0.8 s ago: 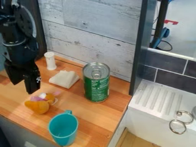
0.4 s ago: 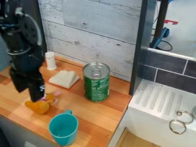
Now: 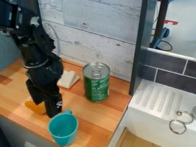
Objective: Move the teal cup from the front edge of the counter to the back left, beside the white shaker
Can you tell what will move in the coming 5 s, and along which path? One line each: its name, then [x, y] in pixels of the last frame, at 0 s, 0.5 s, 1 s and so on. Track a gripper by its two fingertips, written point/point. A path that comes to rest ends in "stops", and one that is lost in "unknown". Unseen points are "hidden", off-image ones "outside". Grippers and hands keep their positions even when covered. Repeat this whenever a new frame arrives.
teal cup: [63, 129] [63, 129] [63, 129] [67, 128] [70, 127] [63, 108] [28, 77] [25, 68] [27, 69] [28, 71] [24, 75]
black robot gripper: [37, 104]/[51, 117] [41, 115]/[56, 128] [42, 121]/[58, 133] [48, 122]/[60, 131] [54, 122]/[61, 128] [48, 104]/[54, 109] [13, 77]/[19, 80] [12, 72]/[17, 72] [16, 74]/[21, 72] [18, 77]/[23, 74] [8, 86]/[21, 77]

